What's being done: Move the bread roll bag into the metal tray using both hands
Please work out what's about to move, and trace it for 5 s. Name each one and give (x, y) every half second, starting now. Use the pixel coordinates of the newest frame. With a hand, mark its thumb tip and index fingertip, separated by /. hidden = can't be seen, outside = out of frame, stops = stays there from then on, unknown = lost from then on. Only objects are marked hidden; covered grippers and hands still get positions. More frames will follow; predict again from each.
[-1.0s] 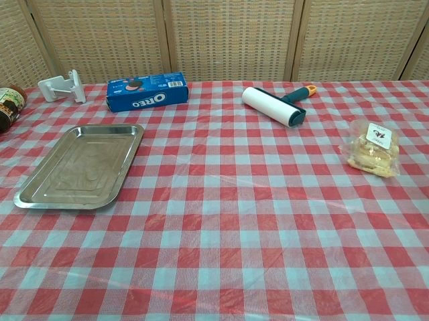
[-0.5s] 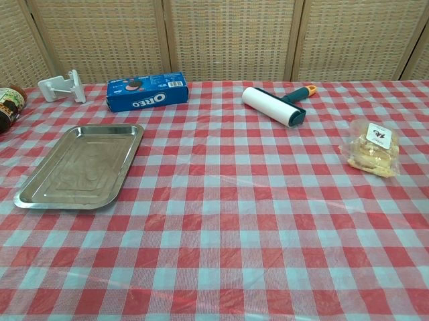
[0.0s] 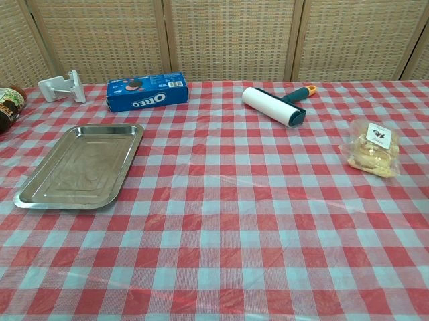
clear plastic bag of bread rolls: (372, 148) (372, 148) (372, 148) (372, 148) (370, 149) (366, 150) (345, 126) (283, 97) (229, 110) (202, 146) (194, 161)
right robot hand: outside outside (399, 143)/(372, 87) (384, 161)/(357, 110) (375, 167)/(352, 122) (367, 164)/(352, 130) (344, 140)/(330, 110) (283, 113)/(268, 82) (234, 107)/(215, 76) (231, 108)/(204, 62) (310, 106)/(280, 37)

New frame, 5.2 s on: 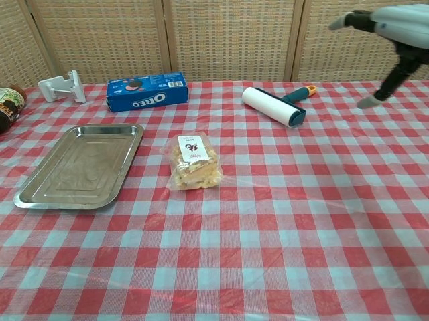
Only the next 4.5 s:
clear plastic bag of bread rolls: (194, 161) (194, 161) (194, 161) (194, 161) (196, 161) (199, 151) (180, 112) (96, 114) (90, 147) (94, 154)
left robot hand: outside outside outside (121, 144)/(177, 89) (163, 163)/(214, 127) (180, 161)/(218, 138) (161, 122)/(195, 96) (72, 125)/(109, 96) (73, 152)/(105, 119) (60, 152)/(99, 96)

